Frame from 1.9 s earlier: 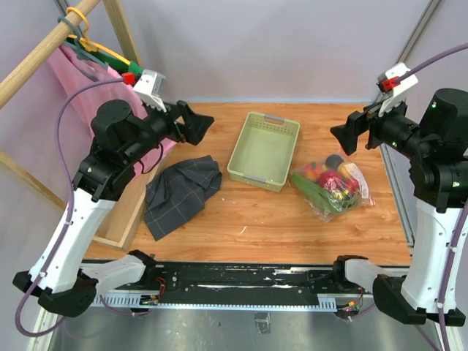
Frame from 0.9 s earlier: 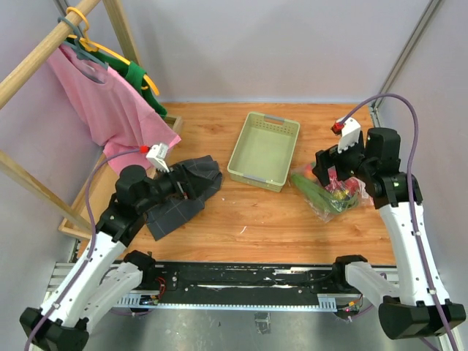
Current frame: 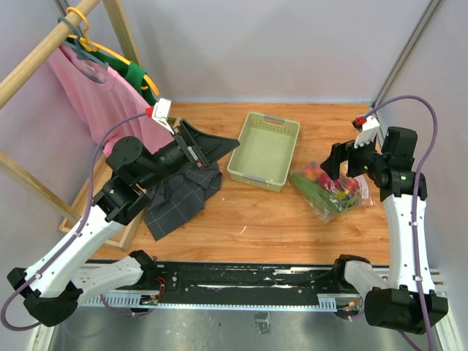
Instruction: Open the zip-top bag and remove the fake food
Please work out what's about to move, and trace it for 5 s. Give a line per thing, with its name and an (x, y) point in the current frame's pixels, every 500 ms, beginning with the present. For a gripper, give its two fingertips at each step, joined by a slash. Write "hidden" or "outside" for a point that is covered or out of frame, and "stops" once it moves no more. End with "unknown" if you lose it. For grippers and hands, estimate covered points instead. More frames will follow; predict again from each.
clear zip-top bag of fake food: (331, 186) (331, 186) (331, 186) (331, 186) (331, 186) (327, 189) (319, 202) (310, 221) stops
robot's left gripper: (230, 143)/(238, 141) (239, 144)/(245, 143) (238, 153)/(249, 157) (224, 195)/(237, 203) (223, 200)/(233, 206) (225, 203)/(234, 208) (225, 206)/(234, 211) (227, 209)/(234, 214) (227, 213)/(235, 218) stops
robot's right gripper: (322, 165)/(346, 156) (319, 167)/(343, 159) (317, 174)/(338, 161) (314, 208)/(327, 184) (322, 207)/(331, 191) (327, 194)/(327, 193) (297, 215)/(299, 205) (329, 199)/(344, 185) (342, 208)/(357, 199) (336, 211)/(345, 205) (339, 202)/(339, 202)

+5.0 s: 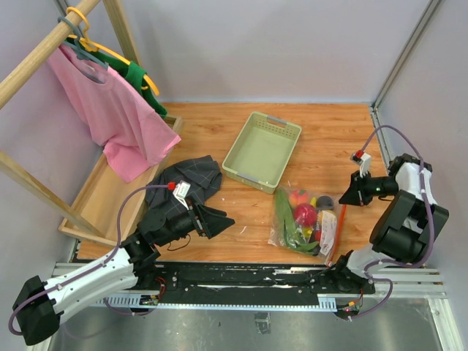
clear zip-top bag of fake food: (306, 222) (306, 222) (306, 222) (312, 215) (321, 204) (325, 196) (319, 192) (319, 192) (318, 193) (310, 198) (302, 199)
yellow-orange fake fruit: (327, 218) (327, 218) (327, 218) (325, 210) (324, 197) (322, 189) (314, 185) hidden (313, 185) (307, 195) (305, 193)
robot's left gripper: (226, 214)/(234, 220) (227, 215)/(234, 220) (227, 215)/(234, 221) (227, 215)/(234, 221) (229, 214)/(235, 222) (257, 205)/(271, 217) (294, 200)/(314, 208) (307, 207)/(322, 212) (305, 210)/(305, 210) (298, 207)/(299, 207) (291, 202)/(291, 202)
robot's right gripper: (340, 201)/(340, 201) (341, 205)/(353, 197) (337, 202)/(339, 201) (341, 188)/(341, 188) (343, 167)/(344, 166) (335, 164)/(335, 164) (330, 160)/(330, 160) (330, 160)/(330, 160) (329, 160)/(331, 162) (324, 186)/(338, 158) (311, 196)/(309, 165)

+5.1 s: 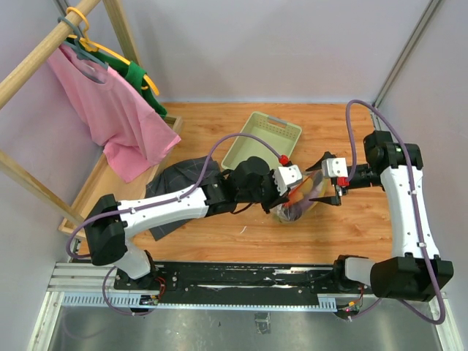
clear zip-top bag of fake food: (301, 198) (298, 201) (306, 200) (321, 197) (324, 195) (327, 196) (328, 197) (327, 199) (329, 200) (330, 203) (330, 205)
yellow-orange fake fruit: (305, 191) (306, 193) (315, 194) (329, 192) (332, 191) (334, 193) (336, 194) (334, 194) (334, 195) (335, 199) (335, 201)
robot's left gripper: (289, 200)/(289, 200) (292, 200)/(292, 200) (280, 183)/(290, 205) (268, 182)/(281, 206) (290, 177)/(300, 192) (294, 177)/(302, 188) (291, 175)/(300, 187) (301, 185)/(301, 186) (300, 185)/(300, 185) (302, 188)/(302, 188) (303, 189)/(303, 189)
robot's right gripper: (309, 199)/(306, 171) (306, 190)/(304, 181) (320, 180)/(320, 179) (331, 179)/(331, 178) (329, 183)/(329, 182) (331, 183)/(331, 182) (332, 183)/(332, 182) (332, 183)/(332, 182) (316, 195)/(318, 172) (297, 183)/(298, 170) (291, 185)/(291, 174)

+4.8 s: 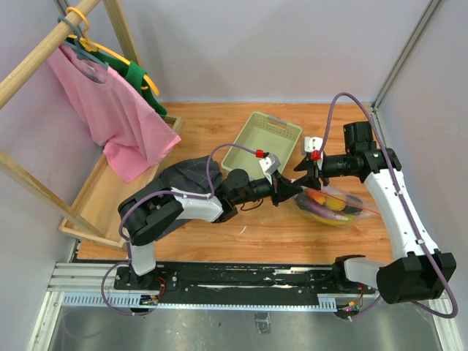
clear zip-top bag of fake food: (330, 205) (329, 204) (326, 203) (317, 205) (312, 207) (310, 208) (309, 209) (308, 208) (303, 203) (310, 193) (334, 181)
yellow-orange fake fruit: (335, 202) (335, 201) (333, 200) (326, 203) (322, 204) (320, 204) (319, 205) (318, 205) (316, 198) (322, 188) (344, 179)
robot's left gripper: (303, 189)/(303, 189) (302, 189)/(302, 189) (301, 189)/(301, 189) (294, 191)/(294, 191) (291, 190)/(291, 190) (275, 180)/(282, 199) (294, 192)/(295, 198) (290, 194)/(290, 194) (283, 184)/(283, 184) (288, 169)/(288, 170) (313, 154)/(313, 154)
robot's right gripper: (293, 183)/(293, 171) (293, 181)/(293, 176) (293, 178)/(293, 176) (291, 182)/(291, 180) (292, 186)/(293, 184) (294, 189)/(294, 186) (293, 191)/(293, 188) (296, 193)/(296, 190) (313, 188)/(313, 186) (344, 178)/(345, 176) (374, 178)/(376, 176)

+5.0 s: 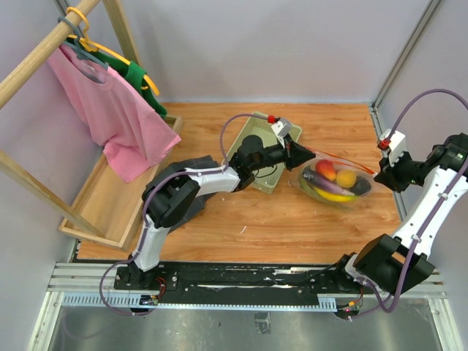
clear zip-top bag of fake food: (336, 180) (344, 181) (345, 182) (347, 182) (347, 182) (347, 183) (347, 183) (347, 183) (347, 181) (352, 162) (327, 194)
yellow-orange fake fruit: (346, 178) (350, 178) (350, 178) (352, 176) (352, 177) (352, 178) (351, 178) (350, 178) (351, 179) (355, 170) (322, 203)
robot's left gripper: (314, 154)/(314, 154) (322, 153)/(322, 153) (323, 153)/(323, 154) (325, 154)/(325, 154) (325, 155)/(325, 155) (325, 156)/(325, 156) (325, 157)/(325, 157) (325, 158)/(325, 158) (321, 157)/(323, 159) (295, 152)/(299, 157) (293, 207)/(297, 212)
robot's right gripper: (375, 178)/(377, 176) (390, 184)/(392, 182) (382, 183)/(398, 164) (351, 158)/(363, 140) (351, 155)/(361, 146) (353, 157)/(358, 152) (352, 153)/(363, 142) (348, 164)/(357, 154) (356, 155)/(356, 154) (353, 156)/(353, 156) (310, 199)/(310, 199)

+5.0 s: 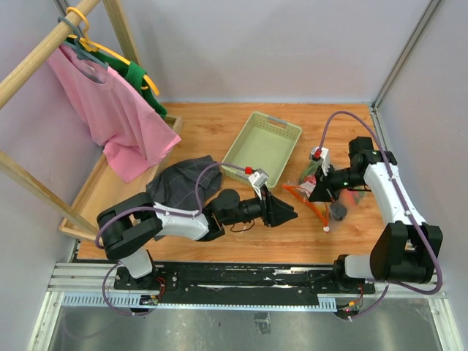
yellow-orange fake fruit: (320, 205) (314, 209) (315, 208) (316, 205) (315, 205) (314, 205) (313, 206) (308, 206) (298, 207) (286, 206) (277, 192)
robot's left gripper: (293, 208)/(297, 213) (295, 205)/(299, 209) (306, 200)/(310, 204) (310, 197)/(315, 203) (310, 195)/(322, 207) (314, 198)/(322, 207) (311, 196)/(324, 212) (307, 200)/(317, 212) (294, 201)/(305, 212) (287, 206)/(296, 216) (273, 193)/(281, 199)

